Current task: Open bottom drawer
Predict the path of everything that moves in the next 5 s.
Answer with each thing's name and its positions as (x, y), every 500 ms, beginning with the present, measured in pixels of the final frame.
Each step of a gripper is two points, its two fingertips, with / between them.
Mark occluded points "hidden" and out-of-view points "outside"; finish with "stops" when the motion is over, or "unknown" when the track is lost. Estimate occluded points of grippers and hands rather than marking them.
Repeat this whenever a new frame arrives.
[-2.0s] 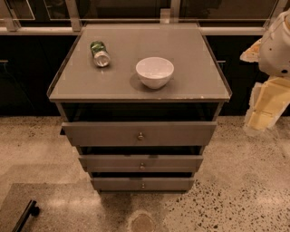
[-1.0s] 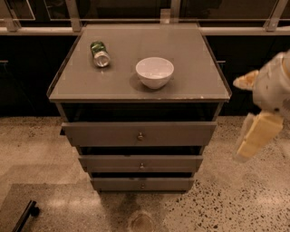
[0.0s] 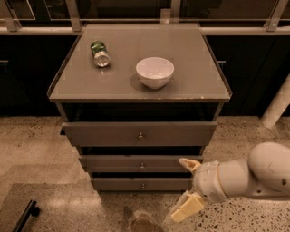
robot gripper with yellow fingers: (179, 160)/(173, 219) (171, 163)/(158, 212) (166, 164)/(153, 203) (160, 175)/(155, 189) (159, 179)/(158, 184) (162, 180)/(161, 184) (165, 183)/(164, 186) (160, 195)/(159, 198) (158, 200)/(157, 203) (158, 203)/(157, 205) (158, 203)/(157, 206)

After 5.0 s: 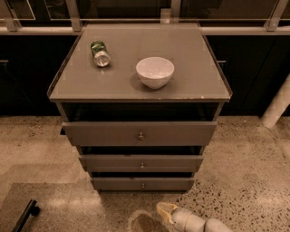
robot gripper with yellow fingers: (158, 203)/(157, 206) (158, 196)/(156, 199) (159, 184)/(157, 186) (158, 182)/(157, 185) (158, 176)/(157, 179) (159, 172)/(158, 174) stops

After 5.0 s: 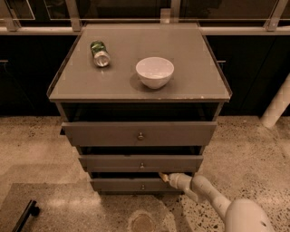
gray drawer with metal knob: (142, 170) (142, 172) (142, 173) (142, 177) (143, 180) (142, 183) (142, 185) (142, 187) (142, 190) (143, 193) (142, 196)
robot gripper with yellow fingers: (159, 170)/(158, 173) (158, 172)/(157, 174) (158, 173)/(157, 176) (158, 176)/(158, 179) (160, 180)/(159, 183) (160, 184)/(159, 186) (161, 187)/(160, 189) (163, 190)/(162, 192) (164, 193)/(163, 196) (170, 198)/(169, 200) (172, 203)/(171, 205)

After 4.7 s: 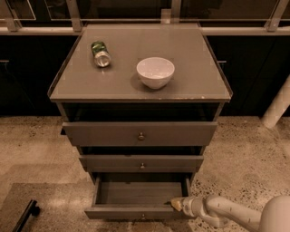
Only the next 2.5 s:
gray drawer with metal knob: (143, 193) (142, 198) (142, 200) stops
robot gripper with yellow fingers: (172, 199)/(171, 202) (171, 204)/(170, 207) (172, 205)/(171, 208) (173, 203)/(172, 206) (174, 202)/(173, 204) (185, 198)/(165, 209)

